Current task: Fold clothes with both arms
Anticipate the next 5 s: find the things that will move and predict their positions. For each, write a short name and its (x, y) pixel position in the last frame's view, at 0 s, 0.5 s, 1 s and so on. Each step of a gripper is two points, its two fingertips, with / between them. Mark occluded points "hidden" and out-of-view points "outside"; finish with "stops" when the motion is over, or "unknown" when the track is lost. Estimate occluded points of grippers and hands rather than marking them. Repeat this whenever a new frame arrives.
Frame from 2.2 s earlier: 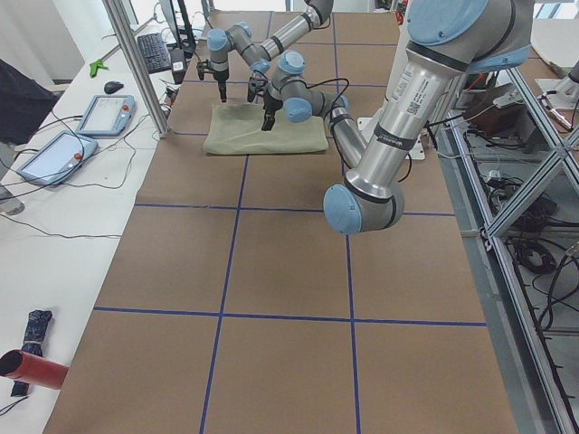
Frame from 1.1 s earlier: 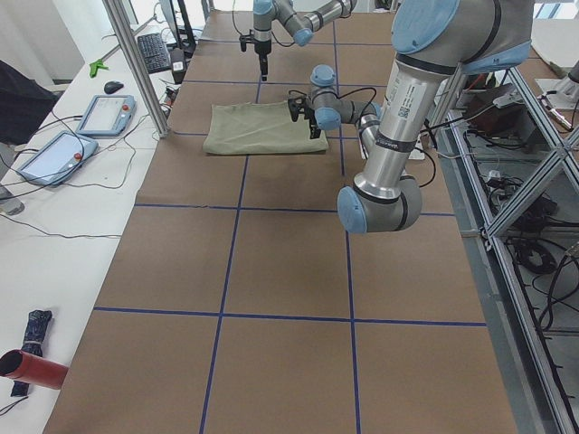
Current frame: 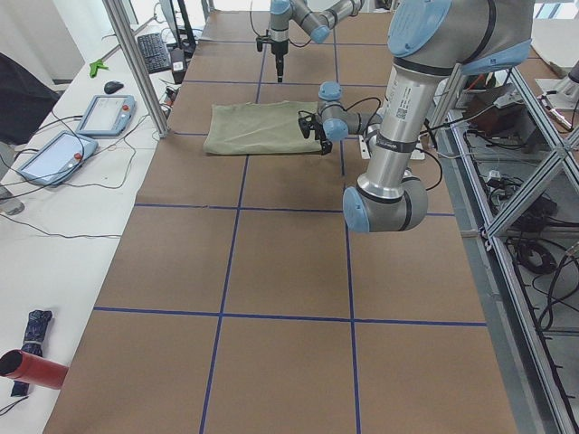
robot's left gripper: (323, 155)/(317, 141) (323, 153)/(318, 140) (323, 151)/(318, 140) (321, 149)/(319, 144) (320, 144)/(319, 143) stops
robot's right gripper: (281, 84)/(280, 75) (281, 84)/(280, 75) (281, 84)/(280, 75) (281, 84)/(280, 75) (288, 87)/(288, 78) (308, 99)/(313, 89) (317, 111)/(325, 102) (319, 116)/(327, 106) (318, 117)/(326, 107) (318, 118)/(325, 110) (318, 115)/(319, 114)

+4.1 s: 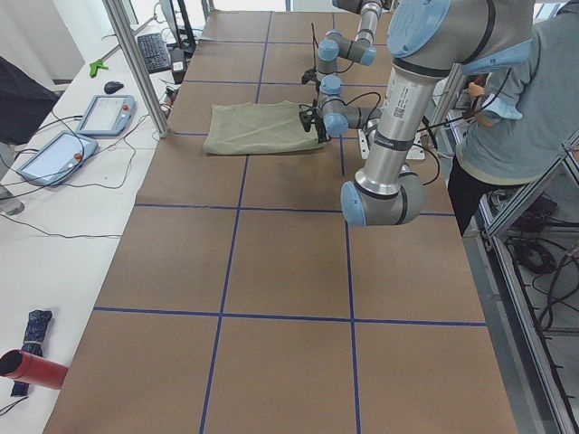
robot's left gripper: (320, 143)/(320, 141) (320, 143)/(320, 142) (320, 143)/(319, 142) (321, 140)/(321, 139) (339, 132)/(338, 131) (338, 126)/(338, 125) (307, 127)/(307, 126) (280, 128)/(280, 127) (259, 130)/(259, 128) (236, 138)/(232, 126) (230, 151)/(226, 133)
robot's right gripper: (318, 117)/(326, 108) (319, 117)/(324, 112) (318, 114)/(318, 114) (318, 113)/(318, 113) (333, 107)/(333, 106) (334, 102)/(334, 102) (302, 98)/(302, 98) (272, 97)/(273, 97) (253, 99)/(254, 99) (242, 106)/(248, 103) (245, 110)/(257, 104)

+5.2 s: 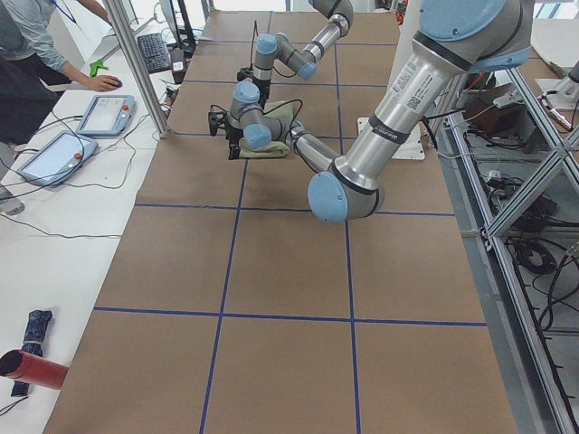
robot's left gripper: (231, 159)/(229, 141) (232, 168)/(231, 149) (232, 170)/(230, 151) (231, 169)/(230, 150) (236, 178)/(238, 158) (220, 223)/(232, 202) (209, 282)/(229, 261) (220, 308)/(239, 283) (227, 336)/(242, 306) (237, 334)/(252, 303) (242, 323)/(256, 291)
robot's right gripper: (253, 119)/(262, 111) (255, 132)/(258, 121) (242, 136)/(244, 123) (226, 131)/(229, 119) (237, 104)/(238, 93) (258, 62)/(256, 51) (281, 30)/(277, 21) (294, 20)/(290, 12) (296, 11)/(294, 4) (300, 12)/(300, 7) (303, 12)/(303, 7)

